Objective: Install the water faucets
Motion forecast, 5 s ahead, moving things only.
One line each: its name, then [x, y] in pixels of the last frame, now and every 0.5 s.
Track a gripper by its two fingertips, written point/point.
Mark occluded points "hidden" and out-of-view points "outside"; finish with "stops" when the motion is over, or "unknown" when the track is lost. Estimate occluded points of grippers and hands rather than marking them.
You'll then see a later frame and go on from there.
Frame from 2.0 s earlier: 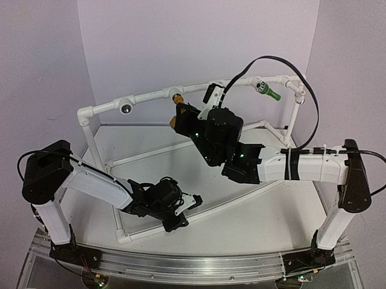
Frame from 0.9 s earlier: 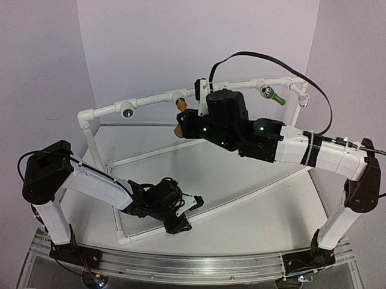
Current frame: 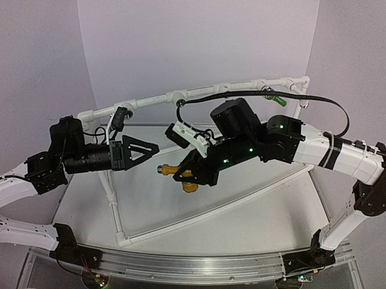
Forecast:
orange faucet: [183, 176] [172, 171] [166, 165] [165, 160] [168, 162] [171, 165] [174, 168] [174, 164] [168, 162] [169, 167] [173, 174]
left gripper: [159, 151]/[157, 146] [164, 158]/[162, 155] [159, 153]/[158, 151] [158, 148]/[157, 145] [161, 152]/[159, 148] [164, 158]/[162, 153] [166, 164]/[165, 158] [164, 162]/[162, 158] [159, 157]/[157, 154] [161, 158]/[159, 156] [158, 164]/[157, 173]
right gripper: [174, 178]/[179, 168] [163, 173]/[168, 162] [161, 176]/[171, 166] [152, 168]/[159, 162] [153, 169]/[159, 163] [157, 173]/[164, 167] [160, 177]/[168, 170] [159, 174]/[166, 169] [157, 174]/[164, 163] [157, 166]/[162, 157] [161, 170]/[166, 163]

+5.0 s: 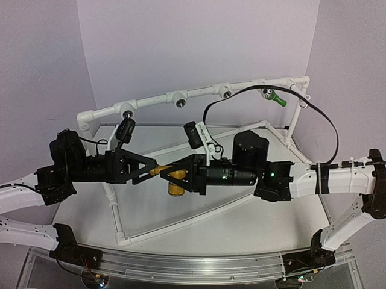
orange faucet: [173, 177] [186, 131] hidden [192, 117] [192, 115] [192, 113] [192, 113] [192, 115] [192, 115] [192, 116] hidden
left gripper: [157, 163]/[156, 173] [168, 177]/[167, 173] [192, 227]/[185, 217] stops
right gripper: [160, 173]/[165, 166] [172, 128]/[182, 119] [181, 127]/[186, 122] [183, 115]/[187, 108] [181, 112]/[186, 104] [180, 111]/[185, 103] [181, 110]/[186, 102] [182, 110]/[187, 102] stops

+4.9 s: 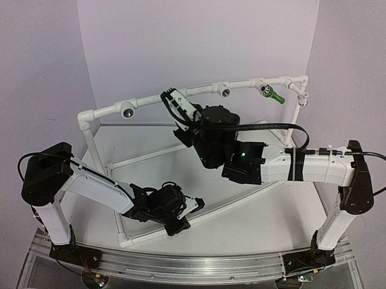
right gripper: [182, 110]/[189, 104] [181, 108]/[189, 105] [180, 108]/[188, 105] [180, 107]/[188, 106] [179, 106]/[187, 105] [179, 106]/[187, 105] [179, 105]/[186, 104] [180, 105]/[187, 105] [180, 104]/[188, 105] [178, 96]/[193, 99] [173, 98]/[190, 101]

